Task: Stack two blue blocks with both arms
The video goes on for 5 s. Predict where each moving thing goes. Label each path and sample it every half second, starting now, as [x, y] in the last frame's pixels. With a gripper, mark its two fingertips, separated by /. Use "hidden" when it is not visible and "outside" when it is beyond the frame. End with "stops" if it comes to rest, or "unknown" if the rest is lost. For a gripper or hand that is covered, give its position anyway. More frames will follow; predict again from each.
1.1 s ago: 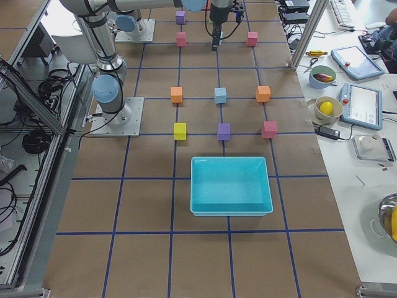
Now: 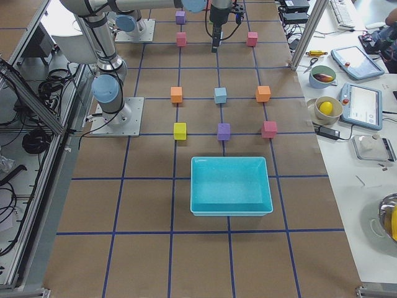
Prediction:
light blue block: [220, 95] [220, 95] [220, 95] [220, 95] [220, 95] [222, 93] [226, 88] [231, 83] [238, 72] [243, 65] [243, 63]
robot's left gripper: outside outside outside outside outside/[214, 6] [215, 7]/[215, 14] [217, 21]/[217, 28] [220, 26]/[219, 34] [219, 29]/[217, 37] stops
robot's right gripper: [215, 40]/[214, 52] [215, 45]/[214, 57] [224, 57]/[223, 69] [225, 71]/[226, 82] [220, 83]/[222, 95] [218, 88]/[219, 99] [219, 91]/[221, 100] [224, 87]/[225, 94] [239, 68]/[239, 74] [244, 59]/[245, 66] [243, 60]/[243, 66]

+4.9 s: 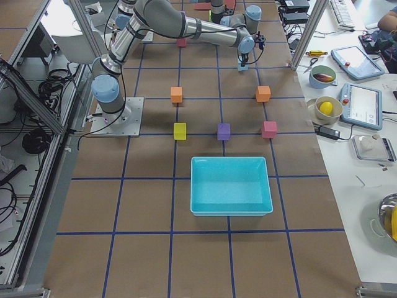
robot's left gripper: [219, 31]/[217, 39] [219, 33]/[218, 38] [221, 31]/[221, 36] [224, 30]/[224, 35] [231, 31]/[231, 35] [242, 37]/[243, 41] [247, 43]/[249, 48] [247, 48]/[249, 53] [247, 50]/[249, 55] [247, 46]/[250, 55] [247, 18]/[249, 27]
robot's right gripper: [243, 60]/[243, 66] [244, 61]/[244, 67] [244, 60]/[244, 68] [245, 51]/[245, 62] [238, 49]/[239, 60] [218, 53]/[219, 65] [212, 54]/[212, 66] [211, 50]/[211, 63] [206, 46]/[204, 59] stops

